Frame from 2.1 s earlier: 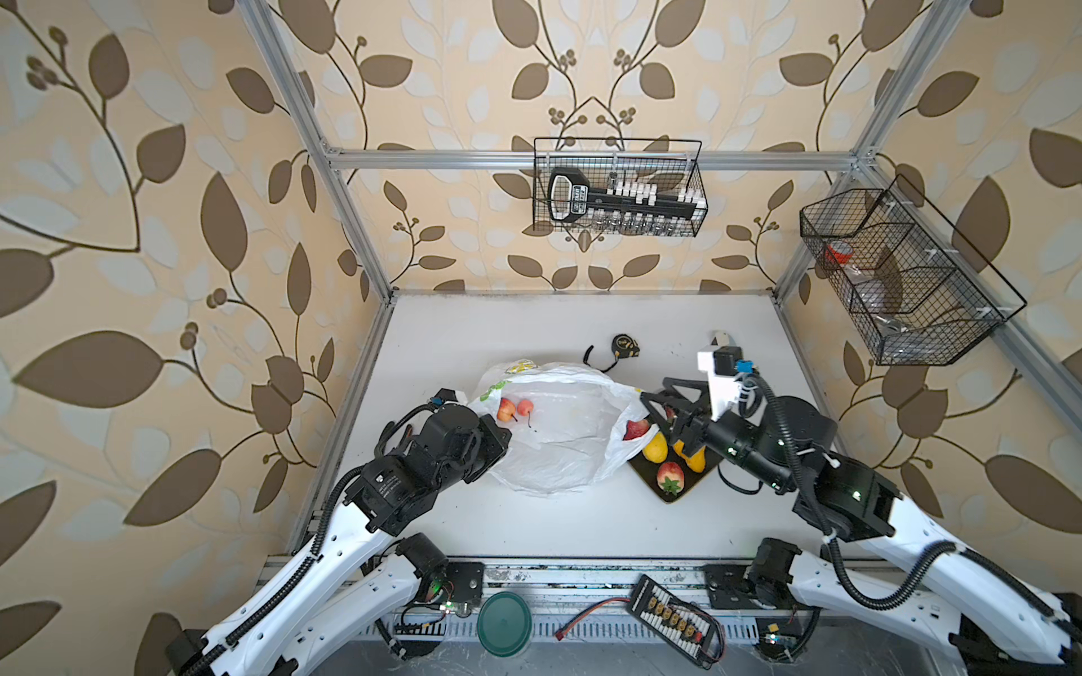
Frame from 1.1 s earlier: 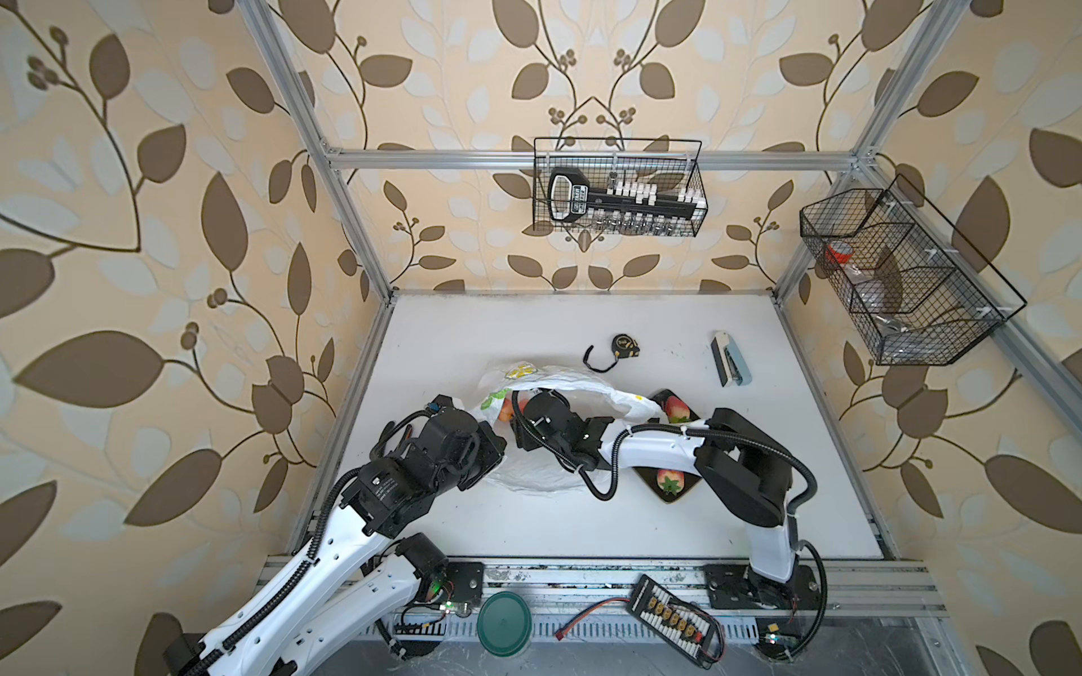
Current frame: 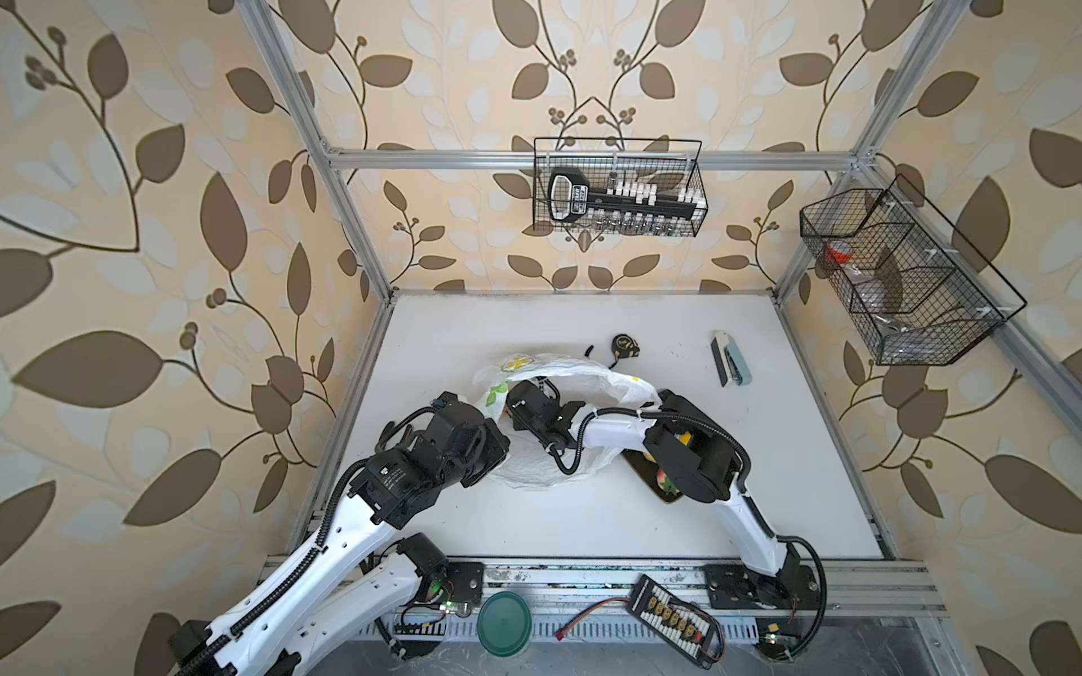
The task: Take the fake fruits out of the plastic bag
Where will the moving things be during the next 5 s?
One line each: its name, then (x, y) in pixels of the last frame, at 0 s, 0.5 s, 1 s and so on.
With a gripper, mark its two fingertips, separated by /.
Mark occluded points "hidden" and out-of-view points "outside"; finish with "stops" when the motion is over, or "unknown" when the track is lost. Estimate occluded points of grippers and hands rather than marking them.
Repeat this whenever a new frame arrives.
small pink fake peach: hidden (526, 402) hidden hidden hidden hidden hidden (582, 446) hidden hidden hidden
robot's right gripper: (517, 404)/(535, 403) (520, 410)/(534, 406) (519, 408)/(540, 404) (510, 389)/(533, 388) (518, 393)/(534, 392) (524, 399)/(536, 397) (539, 442)/(549, 435) (629, 461)/(641, 457) (673, 454)/(686, 458) (664, 449)/(689, 456) (614, 432)/(632, 426)

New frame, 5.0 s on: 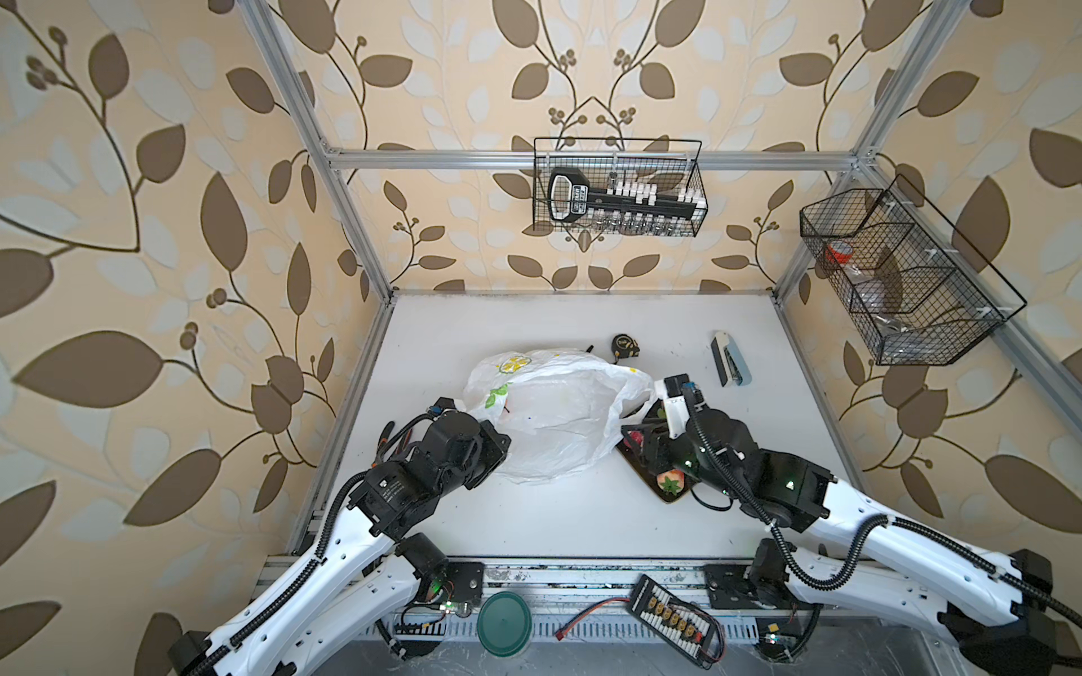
red-orange fake mango: (500, 406) (500, 406) (500, 406) hidden hidden hidden (547, 430) (602, 456) (665, 440) (680, 431) (678, 434)
robot's right gripper: (622, 430)/(641, 424) (520, 433)/(539, 423) (496, 409)/(519, 405) (480, 397)/(504, 393) (486, 398)/(502, 395) (507, 402)/(523, 397) (542, 436)/(556, 424) (599, 470)/(612, 458) (667, 454)/(685, 455) (668, 425)/(686, 428) (661, 425)/(694, 429)

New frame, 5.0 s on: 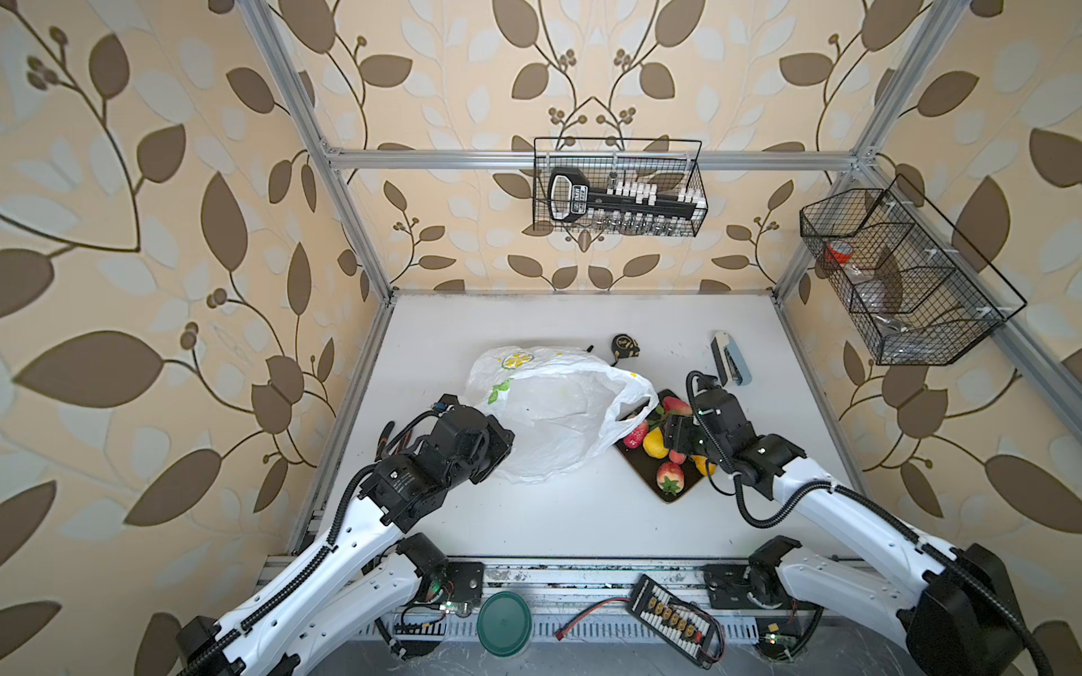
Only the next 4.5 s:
white plastic bag with lemon print: (555, 412) (552, 407) (540, 393) (519, 379) (513, 381) (516, 395) (519, 400) (533, 400) (546, 392) (548, 385)
robot's left gripper: (511, 435)/(512, 434) (525, 428)/(525, 427) (523, 423)/(524, 422) (510, 437)/(539, 411) (471, 448)/(508, 419) (424, 442)/(465, 411) (379, 422)/(423, 391) (397, 424)/(439, 405) (426, 411)/(466, 403) (428, 403)/(468, 395)
robot's right gripper: (661, 425)/(693, 429) (649, 391)/(680, 390) (612, 383)/(623, 382) (589, 352)/(592, 352) (599, 352)/(600, 352) (609, 358)/(628, 359) (730, 348)/(766, 362) (717, 394)/(755, 403) (714, 382)/(757, 389) (714, 382)/(757, 389)

